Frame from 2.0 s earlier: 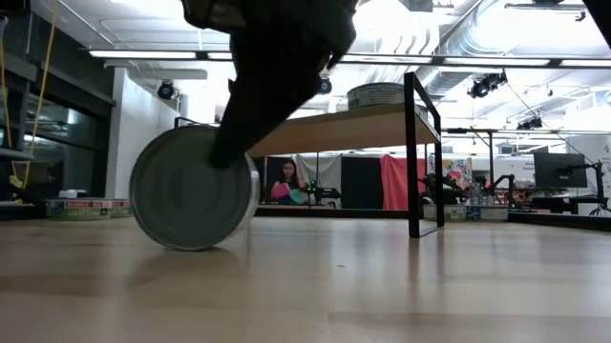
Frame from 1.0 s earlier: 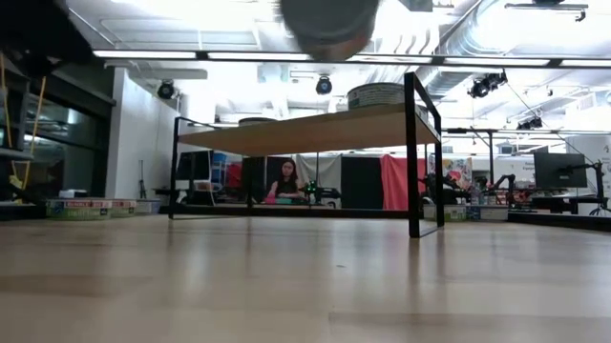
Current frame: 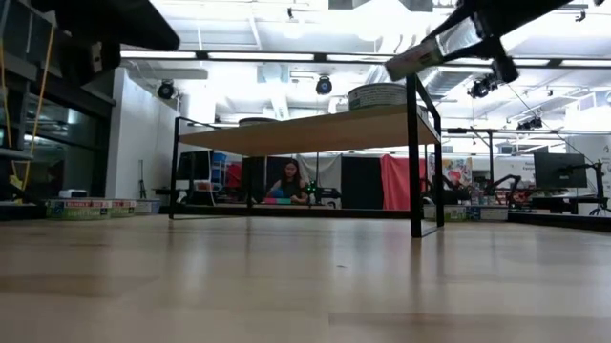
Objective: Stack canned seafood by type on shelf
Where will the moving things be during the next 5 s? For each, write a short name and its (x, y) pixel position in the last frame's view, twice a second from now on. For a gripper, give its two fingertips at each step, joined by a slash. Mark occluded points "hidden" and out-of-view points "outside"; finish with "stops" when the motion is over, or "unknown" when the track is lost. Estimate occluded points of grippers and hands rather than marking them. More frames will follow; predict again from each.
green-label tuna can: (413, 60) (405, 81) (402, 85) stops
robot's left gripper: (171, 26)/(171, 26) (163, 17)/(163, 17) (155, 23)/(155, 23) (154, 25)/(154, 25) (154, 26)/(154, 26) (154, 26)/(154, 26) (154, 25)/(154, 25) (146, 18)/(146, 18) outside outside outside
robot's right gripper: (422, 46)/(428, 59) (407, 70)/(418, 88) (408, 75)/(419, 93) (406, 75)/(417, 93) (407, 78)/(419, 96) (405, 75)/(419, 97) (402, 67)/(419, 97) (413, 47)/(432, 71) (435, 48)/(456, 75) (464, 109)/(471, 121) (458, 167)/(459, 167)

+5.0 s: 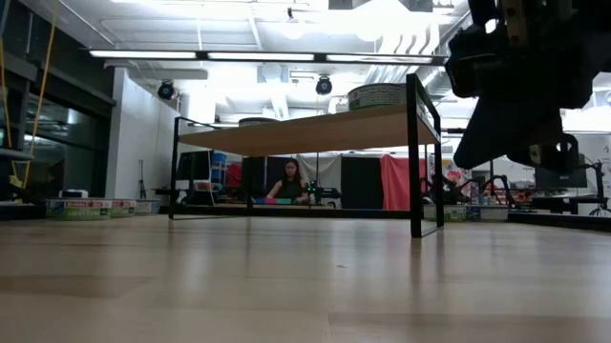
green-label tuna can: hidden hidden (173, 232) (199, 231) (225, 230) (237, 230) (226, 226) (211, 214) (221, 202) (230, 191) (234, 187)
robot's left gripper: outside outside (228, 136)/(228, 136) (200, 40)/(200, 40) (188, 161)/(188, 161) (181, 185)/(181, 185) (146, 194)/(146, 194) (143, 202)/(143, 202) (165, 204)/(165, 204) (193, 177)/(193, 177) (214, 127)/(214, 127)
robot's right gripper: (458, 167)/(459, 167) (452, 85)/(452, 85) outside outside (348, 190)/(348, 190) (321, 234)/(321, 234) (281, 212)/(281, 212) (258, 166)/(258, 166) (208, 106)/(208, 106) (201, 95)/(201, 95) (233, 20)/(233, 20)

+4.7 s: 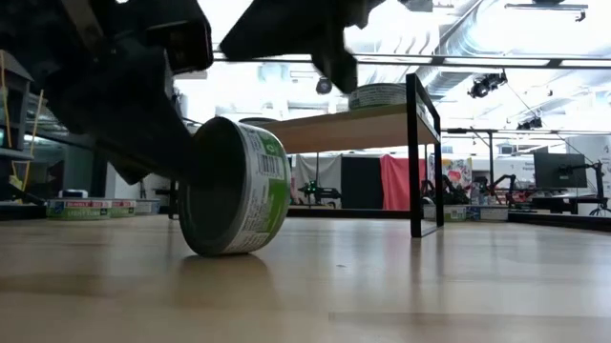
green-label tuna can: (234, 187) (234, 187) (234, 187) (234, 187) (233, 187) (300, 144) (412, 48) (417, 13) (396, 42) (380, 65) (382, 65)
robot's left gripper: (203, 161)/(203, 161) (197, 94)/(197, 94) (165, 99)/(165, 99) stops
robot's right gripper: (219, 57)/(219, 57) (238, 5)/(238, 5) (225, 30)/(228, 37) (210, 75)/(266, 131) (211, 201)/(280, 223) (271, 103)/(284, 116) (539, 66)/(540, 79) outside/(419, 5) (391, 29)/(401, 52) (382, 54)/(394, 76) (381, 55)/(395, 79)

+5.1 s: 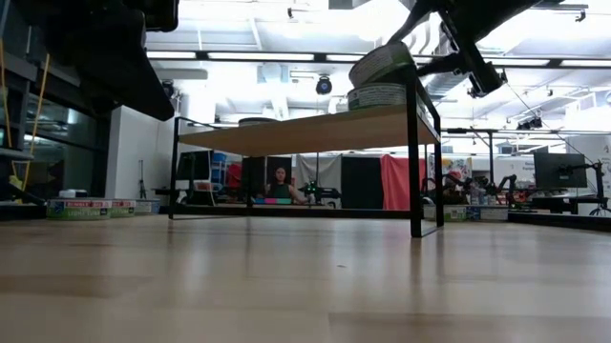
robot's left gripper: (165, 99)/(165, 99) (165, 99)/(165, 99) (165, 99)/(165, 99) (165, 99)/(165, 99) (164, 100)/(164, 99) (154, 81)/(154, 81) (187, 73)/(187, 73) (179, 58)/(179, 58) outside (223, 24)/(223, 24) (225, 26)/(225, 26)
robot's right gripper: (381, 53)/(396, 80) (370, 28)/(390, 72) (373, 40)/(396, 82) (368, 56)/(403, 87) (377, 54)/(412, 84) (431, 10)/(464, 48) outside (567, 139)/(570, 139) (483, 154)/(483, 154) (442, 189)/(442, 189) (444, 207)/(444, 207)

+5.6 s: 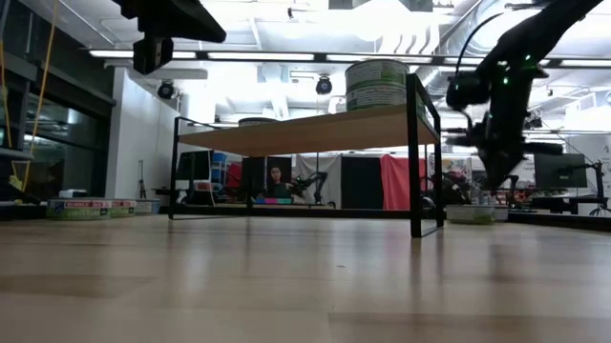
green-label tuna can: (377, 74) (377, 74) (377, 74) (377, 74) (377, 74) (377, 74) (377, 74) (377, 74) (377, 74) (374, 73) (361, 65)
green-label tuna can: (470, 214) (469, 214) (494, 215) (533, 211) (536, 203) (537, 202) (537, 202) (542, 202) (546, 202) (548, 201) (562, 199)
green-label tuna can: (377, 98) (377, 98) (377, 98) (377, 98) (377, 98) (377, 98) (377, 98) (377, 98) (377, 98) (374, 97) (361, 90)
robot's left gripper: (222, 24)/(222, 24) (221, 22)/(221, 22) (221, 22)/(221, 22) (217, 18)/(217, 18) (208, 22)/(208, 22) (209, 23)/(209, 22) (209, 22)/(209, 22) (209, 23)/(209, 23) (208, 22)/(208, 22) outside outside
robot's right gripper: (494, 194)/(494, 194) (470, 199)/(470, 199) (496, 210)/(496, 210) (538, 208)/(538, 208) (557, 222)/(557, 222) (506, 169)/(506, 169) (521, 185)/(521, 185) (527, 199)/(527, 199) (537, 202)/(537, 202) (532, 203)/(532, 203) (548, 203)/(548, 203)

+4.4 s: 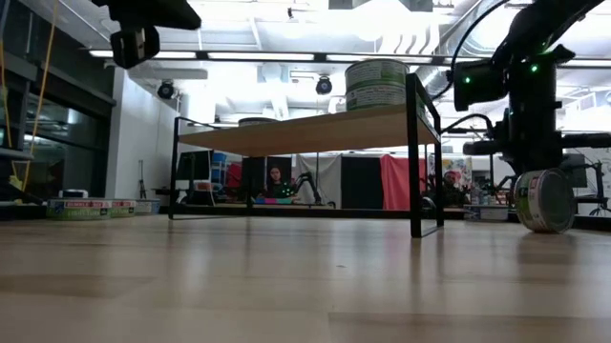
green-label tuna can: hidden (396, 87) (390, 80) (390, 77) (404, 60) (406, 58) (408, 56) (409, 55) (410, 56) (414, 66) (420, 84)
green-label tuna can: (377, 74) (365, 68) (349, 58) (347, 55) (347, 37) (348, 34) (349, 32) (349, 31) (352, 33) (363, 44) (382, 66)
green-label tuna can: (544, 201) (558, 199) (573, 199) (591, 199) (608, 198) hidden hidden hidden hidden hidden hidden
wooden shelf with black frame: (310, 143) (307, 141) (304, 138) (304, 137) (324, 130) (328, 129) (330, 129) (331, 129) (332, 129) (334, 133) (336, 140)
green-label tuna can: (377, 98) (365, 93) (349, 84) (347, 82) (347, 67) (348, 65) (349, 64) (349, 63) (352, 64) (363, 73) (382, 91)
green-label tuna can: hidden (396, 107) (390, 102) (390, 100) (404, 86) (406, 84) (408, 83) (409, 82) (410, 83) (414, 91) (420, 105)
dark seafood can: (258, 126) (253, 125) (248, 124) (248, 124) hidden hidden hidden hidden hidden hidden (279, 126)
robot's left gripper: (196, 9)/(196, 9) outside outside outside outside outside outside (245, 4)/(245, 3) (338, 31)/(338, 31) (362, 66)/(362, 66) (357, 98)/(357, 98)
robot's right gripper: (531, 202)/(531, 202) (544, 203)/(544, 203) (573, 202)/(573, 202) (574, 201)/(574, 201) outside (561, 155)/(561, 155) (586, 175)/(586, 175) outside (601, 162)/(601, 162) (591, 146)/(591, 146) (570, 83)/(570, 83)

